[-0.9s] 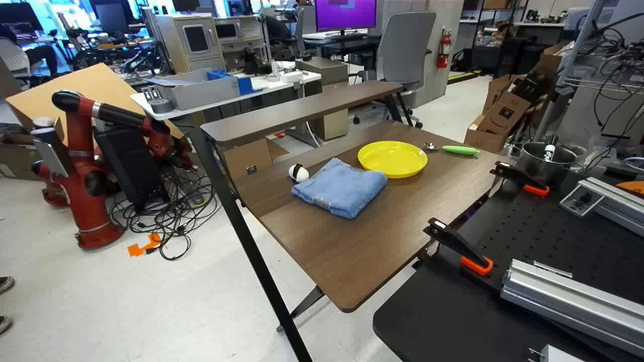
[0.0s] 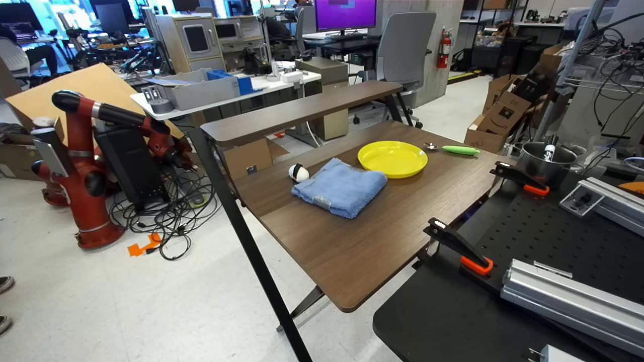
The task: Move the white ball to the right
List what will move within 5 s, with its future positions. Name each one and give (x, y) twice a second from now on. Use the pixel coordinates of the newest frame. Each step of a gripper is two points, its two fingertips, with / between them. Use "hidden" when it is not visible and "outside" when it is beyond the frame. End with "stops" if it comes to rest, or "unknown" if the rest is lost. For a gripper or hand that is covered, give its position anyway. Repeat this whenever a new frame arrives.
gripper: outside outside (434, 12)/(394, 12) (383, 72)/(345, 75) (348, 110)/(311, 115) (327, 123)/(292, 129) (320, 140)/(287, 148) (320, 158)/(288, 169) (317, 166)/(287, 177) (309, 176)/(296, 182) (301, 176)/(295, 179)

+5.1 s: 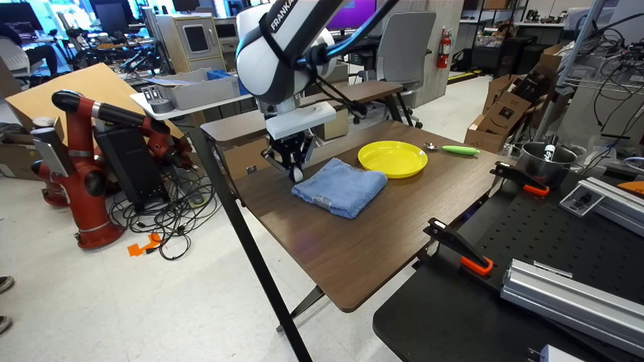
white ball with black stripe: (295, 174) (297, 164) (337, 142) (381, 119) (388, 118) (392, 119) (392, 126) (392, 132) stops
gripper: (300, 176)/(294, 179) (301, 167)/(295, 170) (349, 148)/(343, 152) (386, 122)/(380, 124) (394, 118)/(388, 119) (395, 125)/(390, 125) (397, 132)/(391, 132) (397, 138)/(391, 138) (399, 138)/(383, 138) (404, 134)/(376, 134) (405, 118)/(376, 118)

